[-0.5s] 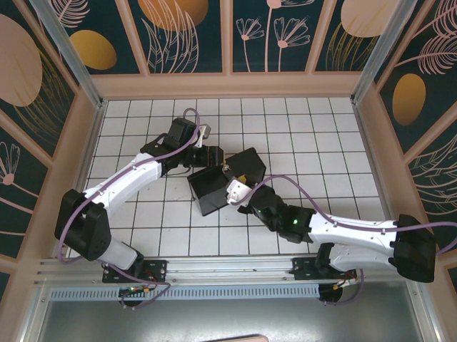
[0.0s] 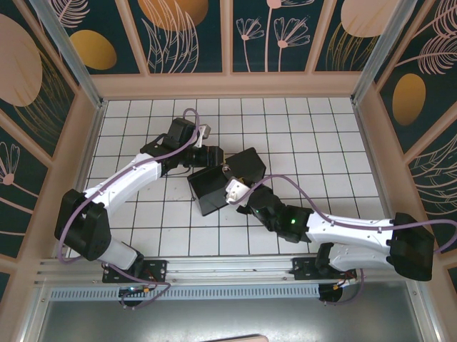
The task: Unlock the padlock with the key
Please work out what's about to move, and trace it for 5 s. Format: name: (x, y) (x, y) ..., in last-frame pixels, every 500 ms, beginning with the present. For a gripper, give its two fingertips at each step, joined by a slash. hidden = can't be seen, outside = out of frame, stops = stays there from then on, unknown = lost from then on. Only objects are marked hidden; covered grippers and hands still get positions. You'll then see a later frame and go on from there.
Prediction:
black box with Starry Night lid: (226, 181) (226, 179) (225, 177) (225, 175) (225, 175) (225, 175) (225, 175) (225, 175) (229, 170) (234, 163) (232, 163)
small black padlock: (228, 173) (229, 171) (229, 169) (229, 167) (229, 167) (229, 167) (229, 167) (229, 167) (233, 160) (236, 153) (233, 153)
small keys on a ring: hidden hidden hidden (239, 176) (239, 178) (239, 179) (239, 179) (238, 178) (238, 172) (240, 165) (236, 165)
robot's left gripper: (210, 158)/(222, 157) (210, 157)/(222, 156) (210, 157)/(222, 156) (201, 152)/(215, 152) (192, 153)/(207, 153) (193, 154)/(208, 154) (193, 156)/(208, 156) (194, 158)/(208, 157) (204, 162)/(216, 161) (203, 131)/(217, 131) (205, 141)/(218, 141)
robot's right gripper: (237, 183)/(238, 181) (238, 180)/(238, 179) (239, 184)/(244, 183) (242, 160)/(251, 159) (226, 167)/(239, 163) (232, 174)/(246, 169) (228, 169)/(241, 164) (233, 169)/(240, 167) (238, 159)/(244, 160) (241, 154)/(244, 154) (237, 156)/(247, 156)

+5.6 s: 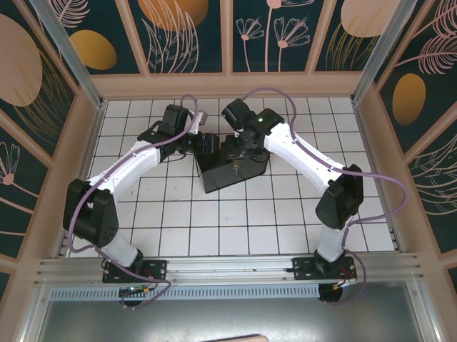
black box with Starry Night lid: (232, 164) (232, 164) (236, 160) (239, 156) (239, 156) (239, 156) (239, 156) (239, 156) (226, 152) (215, 153) (216, 157)
small black padlock: (233, 155) (233, 155) (238, 151) (243, 146) (242, 146) (242, 146) (265, 165) (279, 177) stops
small keys on a ring: (236, 167) (236, 169) (242, 161) (247, 153) (246, 152) (246, 151) (261, 164) (270, 172) hidden hidden (269, 171)
robot's left gripper: (207, 143)/(219, 143) (206, 143)/(218, 143) (210, 147)/(221, 147) (225, 160)/(235, 159) (216, 153)/(226, 151) (221, 157)/(231, 157) (207, 147)/(219, 145) (221, 140)/(231, 137) (228, 136)/(237, 132) (216, 134)/(226, 130) (179, 130)/(200, 126)
robot's right gripper: (231, 154)/(243, 154) (233, 159)/(244, 158) (237, 154)/(244, 154) (243, 143)/(249, 144) (243, 145)/(251, 146) (242, 136)/(248, 137) (286, 147)/(290, 148) (272, 165)/(273, 166) (234, 165)/(234, 166) (245, 159)/(248, 163) (265, 146)/(285, 155)

